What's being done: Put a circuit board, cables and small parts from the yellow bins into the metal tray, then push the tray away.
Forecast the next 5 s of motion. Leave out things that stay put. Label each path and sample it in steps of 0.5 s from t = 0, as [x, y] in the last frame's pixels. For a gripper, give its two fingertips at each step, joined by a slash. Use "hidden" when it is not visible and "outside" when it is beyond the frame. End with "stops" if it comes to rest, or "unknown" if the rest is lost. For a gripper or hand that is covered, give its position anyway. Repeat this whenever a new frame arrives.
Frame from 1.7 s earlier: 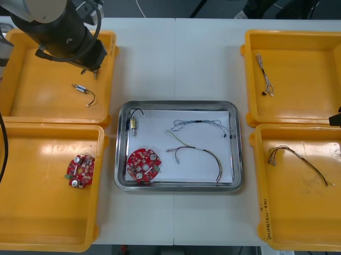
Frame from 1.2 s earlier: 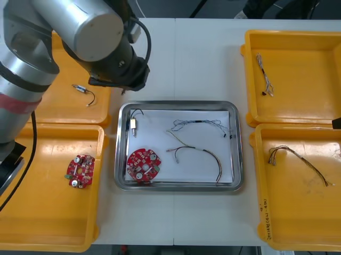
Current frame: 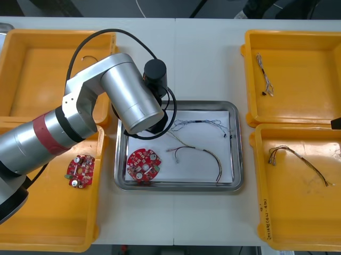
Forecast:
robot's left gripper: [152, 123]/[147, 121] [152, 125]/[148, 123] [159, 127]/[144, 121] [154, 119]/[137, 115] [123, 92]/[103, 92] [73, 89]/[54, 87] [37, 100]/[16, 100] [18, 114]/outside [13, 132]/outside [15, 148]/outside [14, 147]/outside
robot's right gripper: [332, 126]/outside [333, 126]/outside [332, 126]/outside [329, 126]/outside [307, 133]/[325, 124] [261, 147]/[272, 132] [223, 162]/[228, 142] [193, 170]/[193, 151] [190, 192]/[187, 172] [184, 195]/[181, 176] [180, 200]/[178, 181]

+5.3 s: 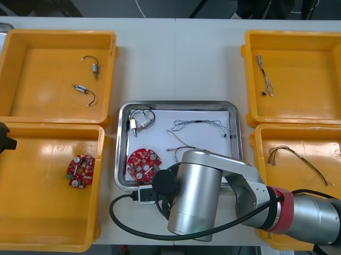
small silver motor with black wire: [147, 122] [146, 123] [144, 116] [144, 107] [145, 94] [147, 80] [148, 67] [147, 58] [146, 51] [145, 45] [148, 38]
metal tray lined with white paper: [179, 146] [178, 146] [178, 136] [176, 126] [175, 113] [175, 99] [175, 85] [174, 75] [173, 67] [173, 60] [175, 55]
round red circuit board: [144, 165] [144, 166] [144, 157] [143, 147] [143, 133] [143, 117] [143, 101] [142, 91] [141, 84] [141, 77] [144, 70]
small brass and silver motor with black wire: [134, 123] [133, 124] [132, 117] [131, 108] [132, 95] [135, 80] [135, 66] [135, 57] [134, 51] [134, 45] [137, 39]
grey and white cable bundle: [201, 125] [200, 125] [198, 116] [197, 107] [196, 95] hidden [194, 64] [194, 60] [193, 55] [192, 49] [195, 44]
curved multicoloured cable: [196, 153] [196, 152] [195, 143] [193, 133] [192, 121] [192, 107] [191, 93] [190, 83] [189, 75] [188, 68] [190, 63]
robot's right gripper: [180, 201]/[179, 183] [180, 191]/[180, 185] [180, 184]/[179, 179] [179, 170]/[179, 165] [178, 155]/[178, 150] [177, 139]/[177, 134] [175, 123]/[176, 119] [173, 109]/[174, 105] [172, 101]/[173, 97] [172, 96]/[172, 92] [174, 86]/[174, 83]

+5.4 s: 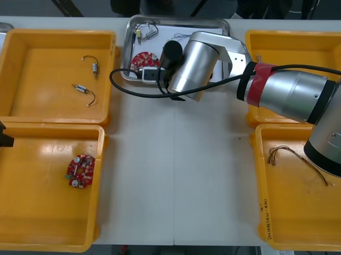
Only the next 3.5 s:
robot's right gripper: [174, 87]/[175, 77] [177, 94]/[179, 78] [181, 98]/[186, 82] [205, 97]/[219, 84] [249, 105]/[267, 101] [298, 118]/[318, 118] [328, 134]/outside [329, 142]/outside

